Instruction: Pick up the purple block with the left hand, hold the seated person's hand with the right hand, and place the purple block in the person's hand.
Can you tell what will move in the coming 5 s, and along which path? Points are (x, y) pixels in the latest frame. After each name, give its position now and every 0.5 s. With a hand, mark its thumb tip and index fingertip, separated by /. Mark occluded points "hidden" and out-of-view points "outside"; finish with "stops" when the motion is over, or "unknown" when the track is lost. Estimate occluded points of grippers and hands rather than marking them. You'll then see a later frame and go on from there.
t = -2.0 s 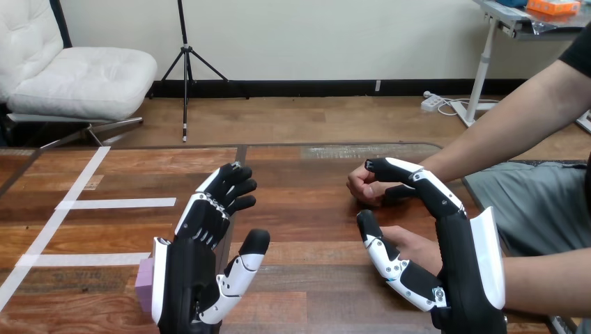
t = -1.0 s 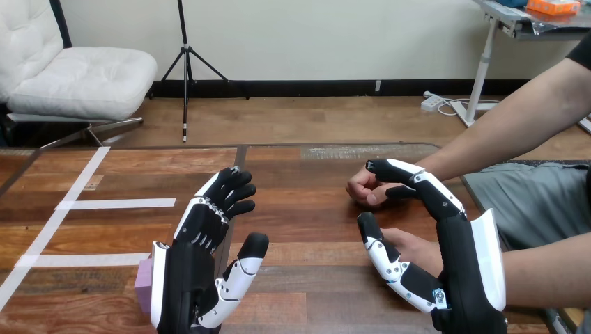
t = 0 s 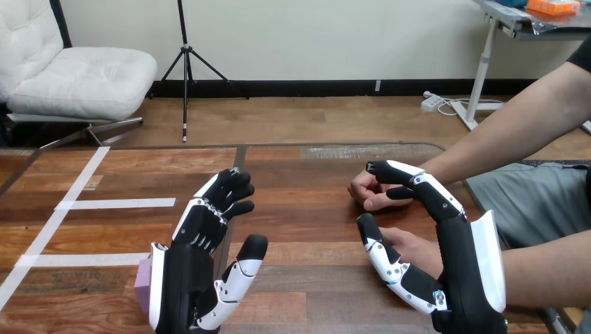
left robot hand: (260, 237)/(238, 171) (259, 249)/(234, 156) (258, 261)/(230, 141) (228, 269)/(188, 140) (234, 278)/(198, 158) (227, 290)/(202, 181) (229, 298)/(212, 199) (237, 300)/(224, 205) (228, 304)/(218, 212) (217, 309)/(211, 217) (209, 313)/(207, 221)
right robot hand: (364, 217)/(368, 167) (364, 220)/(368, 169) (364, 222)/(368, 172) (363, 224)/(367, 173) (362, 224)/(366, 173) (363, 225)/(366, 175) (362, 227)/(365, 177) (363, 229)/(365, 180) stops

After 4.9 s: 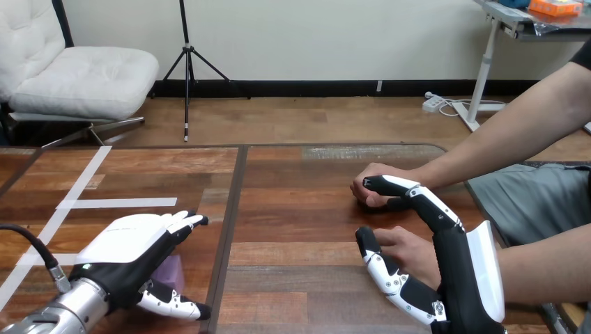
left robot hand: (210, 313)/(207, 221) (206, 313)/(206, 222) (201, 312)/(203, 221) (190, 311)/(193, 228) (178, 313)/(184, 235) (175, 311)/(179, 242) (174, 306)/(176, 246) (173, 304)/(174, 244) (174, 300)/(174, 244) (185, 297)/(178, 247) (191, 296)/(180, 248)

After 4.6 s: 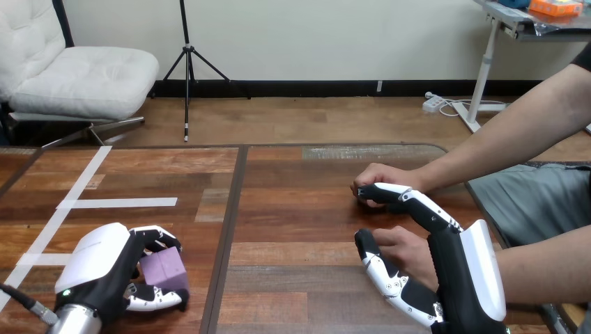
purple block: (164, 275) (165, 276) (165, 278) (164, 278) (171, 276) (178, 272) (193, 257) (204, 244) (212, 236) (221, 238) (221, 242)
left robot hand: (187, 296)/(179, 247) (192, 296)/(180, 249) (197, 295)/(180, 250) (198, 293)/(179, 249) (205, 293)/(186, 249) (211, 288)/(189, 245) (225, 269)/(200, 228) (235, 256)/(207, 214) (243, 245)/(212, 203) (252, 245)/(221, 203) (253, 249)/(222, 207)
right robot hand: (360, 232)/(358, 192) (360, 232)/(357, 192) (359, 232)/(356, 193) (359, 232)/(356, 193) (359, 232)/(356, 193) (359, 232)/(358, 191) (366, 230)/(368, 182) (370, 236)/(374, 181) (377, 239)/(386, 171) (397, 267)/(403, 177) (429, 299)/(424, 207)

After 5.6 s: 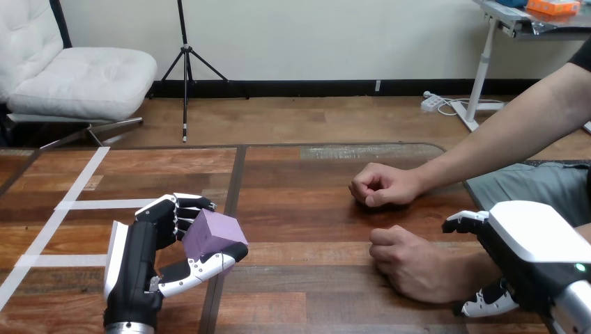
right robot hand: (455, 310)/(444, 227) (462, 312)/(449, 231) (468, 314)/(453, 234) (475, 317)/(459, 239) (483, 322)/(463, 246) (480, 326)/(462, 248) (478, 320)/(463, 250) (476, 315)/(464, 251) (476, 312)/(464, 250) stops

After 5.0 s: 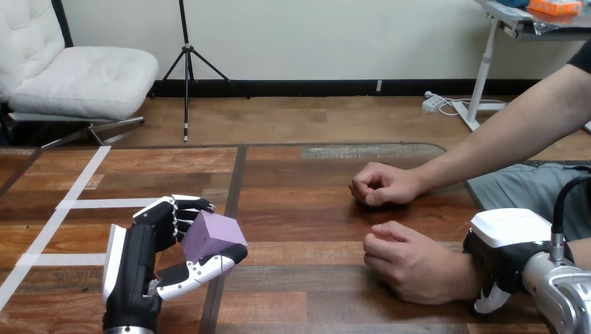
purple block: (214, 242) (218, 242) (221, 243) (235, 241) (255, 239) (265, 240) stops
left robot hand: (246, 250)/(213, 209) (249, 250)/(217, 209) (253, 250)/(220, 209) (266, 249)/(234, 207) (285, 248)/(255, 204) (295, 250)/(265, 203) stops
right robot hand: (477, 308)/(465, 248) (474, 307)/(463, 248) (471, 306)/(462, 248) (464, 300)/(456, 244) (454, 291)/(448, 237) (439, 280)/(433, 222) (430, 273)/(421, 213) (422, 271)/(411, 210) (419, 267)/(405, 207) (413, 259)/(396, 201) (404, 258)/(386, 200)
human hand on the left: (374, 229)/(371, 244) (372, 229)/(370, 245) (370, 230)/(368, 246) (361, 227)/(351, 252) (346, 222)/(322, 262) (335, 214)/(292, 279) (331, 205)/(276, 283) (324, 216)/(270, 289) (318, 222)/(265, 289) (310, 213)/(259, 280) (299, 209)/(254, 284)

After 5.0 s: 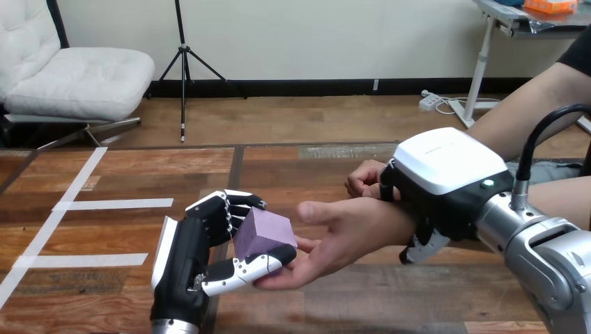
purple block: (264, 241) (267, 244) (267, 248) (271, 250) (273, 251) (276, 252) (278, 253) (279, 254) (280, 251) (281, 242) (282, 235)
left robot hand: (295, 251)/(265, 205) (296, 255)/(266, 208) (296, 258)/(266, 211) (300, 260)/(271, 212) (303, 261)/(274, 213) (306, 262)/(277, 214) (308, 263)/(279, 214) (310, 264)/(282, 215) (312, 262)/(290, 209) (317, 257)/(299, 195) (311, 253)/(288, 174)
right robot hand: (404, 258)/(386, 200) (389, 256)/(372, 201) (377, 257)/(359, 203) (376, 258)/(356, 204) (377, 258)/(356, 204) (378, 258)/(356, 204) (379, 259)/(353, 201) (380, 260)/(349, 197) (382, 257)/(352, 188) (379, 245)/(361, 169) (372, 231)/(374, 159)
human hand on the left: (299, 209)/(254, 284) (274, 207)/(250, 286) (251, 218)/(250, 288) (250, 223)/(252, 289) (253, 224)/(255, 290) (256, 225)/(258, 291) (258, 226)/(259, 292) (260, 227)/(260, 292) (264, 221)/(255, 282) (265, 211)/(249, 268) (265, 204)/(248, 257)

